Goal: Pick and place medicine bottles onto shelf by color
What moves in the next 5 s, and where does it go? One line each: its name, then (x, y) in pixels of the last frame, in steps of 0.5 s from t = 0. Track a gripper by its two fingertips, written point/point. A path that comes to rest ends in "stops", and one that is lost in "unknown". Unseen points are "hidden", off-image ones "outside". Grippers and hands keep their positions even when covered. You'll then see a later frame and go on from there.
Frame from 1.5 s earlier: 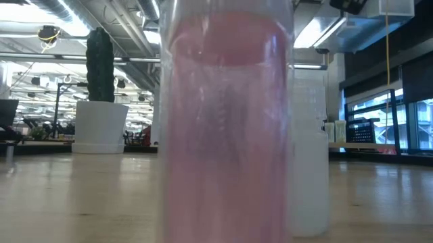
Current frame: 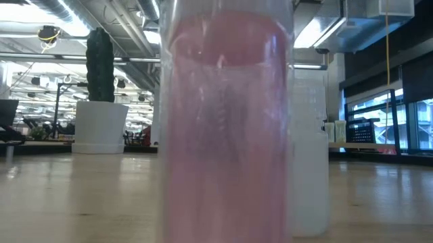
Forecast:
black robot gripper: outside outside outside outside outside (333, 18)/(292, 38) (332, 44)/(291, 51) (333, 50)/(291, 55) (333, 51)/(291, 55) (333, 51)/(291, 55) (363, 38)/(292, 45)

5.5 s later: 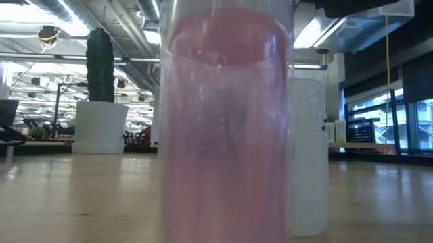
black robot gripper: (332, 17)/(274, 24) (338, 45)/(270, 47) (339, 121)/(267, 113) (308, 118)/(274, 115) (291, 92)/(262, 90) (274, 65)/(250, 64) (260, 47)/(239, 47) (257, 68)/(237, 68) (258, 90)/(240, 90) (262, 103)/(245, 103) (264, 114)/(249, 114)

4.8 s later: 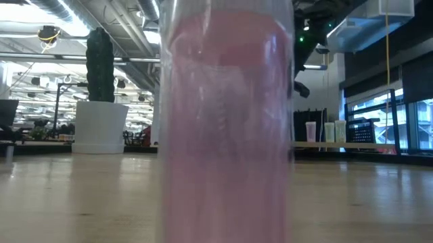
black robot gripper: (264, 111)/(248, 111) (265, 117)/(249, 117) (265, 122)/(250, 122) (264, 122)/(250, 122) (264, 123)/(248, 123) (263, 117)/(242, 117) (264, 97)/(242, 97) (263, 86)/(240, 86) (259, 97)/(237, 97) (256, 99)/(234, 99) (252, 98)/(231, 98)

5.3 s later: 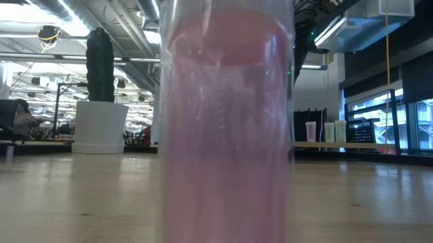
black robot gripper: (250, 98)/(229, 98) (250, 92)/(228, 92) (249, 88)/(227, 88) outside outside outside outside outside outside outside outside

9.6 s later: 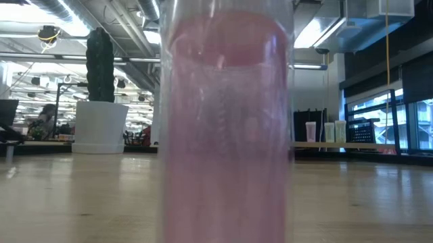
white medicine bottle: hidden hidden hidden hidden hidden (421, 63) (329, 81) (300, 114) (293, 144) (294, 148) (294, 148)
black robot gripper: outside outside outside outside outside (432, 57)/(396, 64) (329, 78)/(316, 81) (299, 113)/(290, 113) (293, 143)/(284, 142) (293, 149)/(284, 147) (300, 127)/(279, 126)

